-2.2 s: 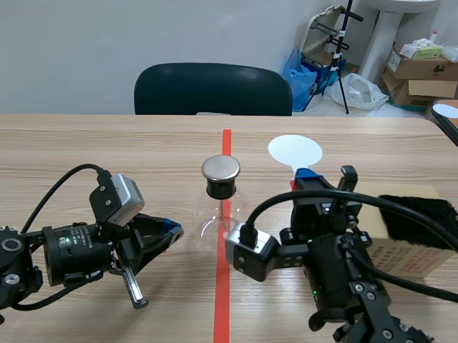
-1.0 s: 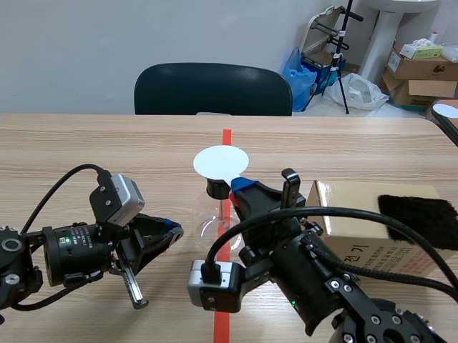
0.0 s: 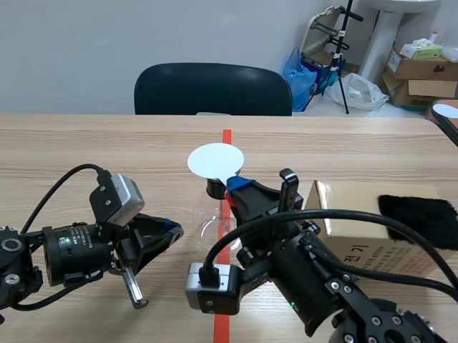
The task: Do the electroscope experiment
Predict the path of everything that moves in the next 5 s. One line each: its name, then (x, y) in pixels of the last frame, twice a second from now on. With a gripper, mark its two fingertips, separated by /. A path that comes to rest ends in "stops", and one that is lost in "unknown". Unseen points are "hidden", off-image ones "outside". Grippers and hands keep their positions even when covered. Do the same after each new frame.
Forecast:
white paddle with red-taped handle: (219, 169) (220, 169) (284, 160) (335, 152) (335, 152) (335, 152) (335, 152) (335, 152) (335, 152) (335, 152) (341, 157)
robot's right gripper: (233, 191)/(233, 190) (235, 190)/(235, 189) (304, 172)/(304, 171) (334, 172)/(334, 171) stops

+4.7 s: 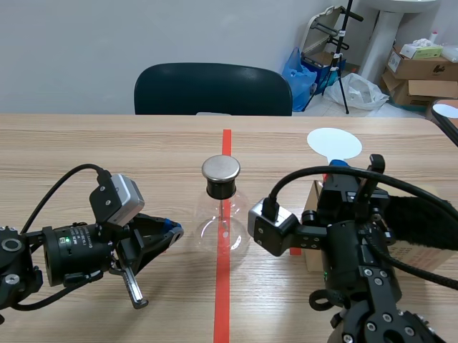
white paddle with red-taped handle: (335, 152) (345, 160) (356, 168) (366, 176) (367, 201) (357, 220) (355, 228) stops
robot's left gripper: (182, 231)/(182, 231) (182, 231)/(182, 231) (182, 231)/(182, 231) (154, 232)/(154, 232) (120, 268)/(120, 268) (104, 213)/(126, 313) (103, 213)/(126, 313) (103, 213)/(126, 313) (102, 209)/(126, 308) stops
robot's right gripper: (334, 172)/(334, 171) (334, 172)/(334, 171) (341, 168)/(342, 167) (372, 199)/(373, 199) (373, 230)/(374, 229) (365, 247)/(365, 246) (362, 253)/(362, 252) (363, 255)/(363, 254) (356, 267)/(370, 240) (352, 277)/(377, 227) (352, 277)/(377, 227)

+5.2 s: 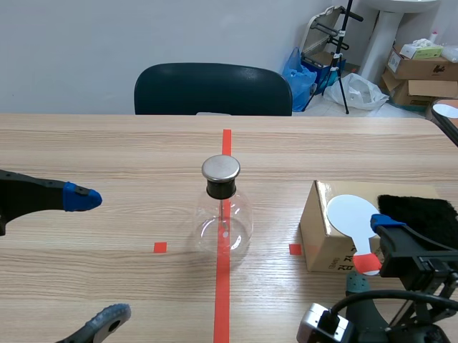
robot's left gripper: (102, 208)/(126, 306) (102, 208)/(126, 306) (102, 208)/(126, 306) (102, 208)/(126, 306) (102, 208)/(126, 306) (102, 210)/(126, 308) (102, 210)/(126, 308) (97, 191)/(139, 268) (89, 132)/(160, 198) (60, 117)/(139, 166) (65, 126)/(141, 177)
robot's right gripper: (352, 277)/(377, 227) (352, 277)/(377, 227) (352, 277)/(377, 227) (352, 277)/(377, 227) (352, 277)/(377, 227) (353, 277)/(378, 227) (356, 277)/(382, 227) (355, 279)/(379, 228) (380, 313)/(422, 258) (368, 281)/outside (316, 213)/(402, 142)

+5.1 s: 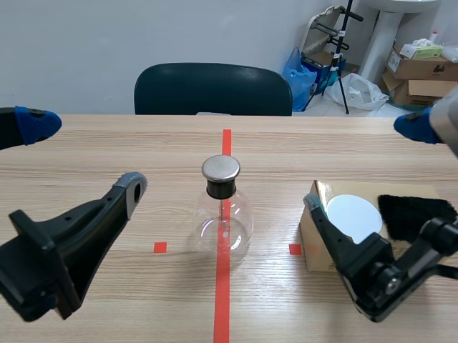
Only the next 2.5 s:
robot's right gripper: (310, 208)/(390, 138) (313, 193)/(387, 122) (317, 206)/(388, 136) stops

